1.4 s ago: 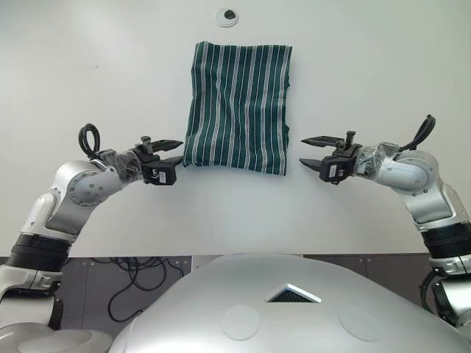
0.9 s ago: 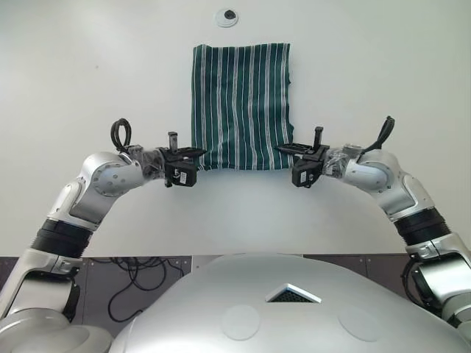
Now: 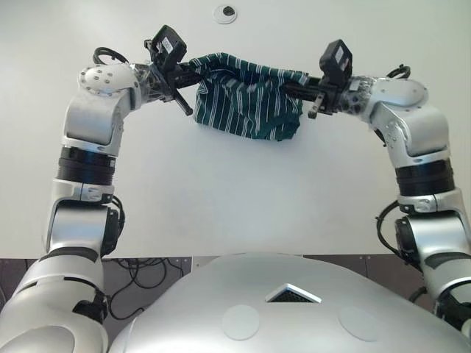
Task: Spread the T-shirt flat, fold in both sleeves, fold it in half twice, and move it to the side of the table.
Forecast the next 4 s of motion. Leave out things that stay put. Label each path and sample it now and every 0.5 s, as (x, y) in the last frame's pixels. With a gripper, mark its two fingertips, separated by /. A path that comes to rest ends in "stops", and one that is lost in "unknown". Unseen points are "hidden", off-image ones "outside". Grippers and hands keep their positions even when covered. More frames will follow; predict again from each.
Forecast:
green striped T-shirt: (248, 97) (249, 90) (249, 91) (249, 90) (275, 86) (392, 79) (430, 93) stops
left gripper: (205, 76)/(204, 74) (214, 61)/(211, 55) (212, 57)/(210, 53) (210, 100)/(209, 98) (203, 85)/(201, 83) (158, 43)/(154, 41) (109, 49)/(106, 49) (128, 49)/(125, 50) (132, 41)/(130, 42)
right gripper: (281, 88)/(283, 85) (278, 72)/(283, 68) (241, 63)/(244, 60) (261, 70)/(264, 66) (268, 69)/(271, 65) (399, 59)/(402, 57) (392, 12)/(395, 12) (382, 18)/(384, 18) (380, 9)/(383, 9)

